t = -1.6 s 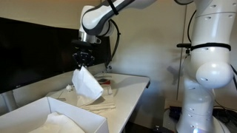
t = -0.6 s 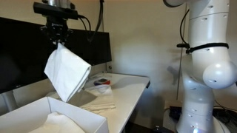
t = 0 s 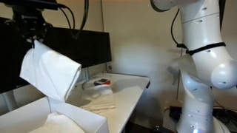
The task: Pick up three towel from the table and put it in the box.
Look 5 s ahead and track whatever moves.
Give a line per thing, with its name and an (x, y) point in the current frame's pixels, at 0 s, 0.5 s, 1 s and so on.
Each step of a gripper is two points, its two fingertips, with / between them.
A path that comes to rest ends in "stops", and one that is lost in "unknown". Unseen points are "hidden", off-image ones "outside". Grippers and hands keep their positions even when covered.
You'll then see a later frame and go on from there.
white folded towel: (50, 71) (35, 85) (19, 100) (11, 117) (5, 129) (12, 127) (35, 128) (49, 126) (51, 125) (52, 125) (52, 127)
gripper: (39, 47)/(36, 47) (16, 41)/(11, 41) outside outside outside outside (24, 117)/(17, 120) (48, 114)/(27, 123) (55, 104)/(28, 113) (43, 116)/(6, 132) (59, 126)/outside

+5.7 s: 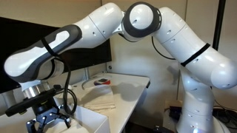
gripper: (69, 128)/outside (51, 121)/outside (36, 92)/(2, 95) (62, 65)/(38, 62) (98, 57)/(82, 54) (117, 56)/(104, 55) (117, 56)/(105, 55) (121, 63)/(110, 62) (125, 69)/(116, 68) (123, 77)/(114, 74) (123, 79)/(113, 76)

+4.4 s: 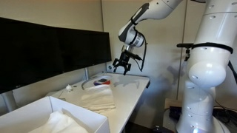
white folded towel: (98, 97) (98, 97) (98, 97) (98, 97) (98, 97) (98, 97) (97, 97) (96, 98) (94, 99) (91, 99) (87, 96)
gripper: (124, 75)/(115, 73) (123, 79)/(113, 77) (120, 84)/(111, 80) (116, 90)/(108, 87) (113, 91)/(105, 89) (110, 90)/(102, 88) (108, 91)/(103, 89) (103, 92)/(102, 92) (100, 93)/(98, 93) (93, 91)/(91, 91) (83, 87)/(80, 88)

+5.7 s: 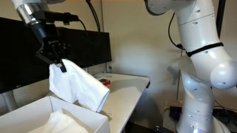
white folded towel: (77, 85) (56, 90) (36, 94) (28, 100) (26, 110) (22, 115) (19, 116) (15, 116) (37, 116) (38, 122) (25, 125)
gripper: (69, 70)/(66, 71) (48, 73)/(45, 76) (34, 67)/(29, 71) (24, 65)/(18, 69) (28, 86)/(23, 90) (17, 101)/(12, 106) outside outside (29, 102)/(26, 104) (14, 118)/(9, 121) outside

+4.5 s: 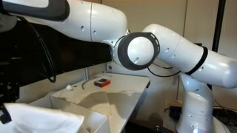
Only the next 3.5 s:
white folded towel: (39, 122) (26, 125) (20, 122) (31, 116) (46, 125) (57, 129) stops
gripper: (16, 117)/(11, 120) outside outside (11, 103)/(5, 106) (29, 110)/(10, 117) (36, 100)/(8, 108) (49, 92)/(26, 100) (66, 74)/(50, 80)

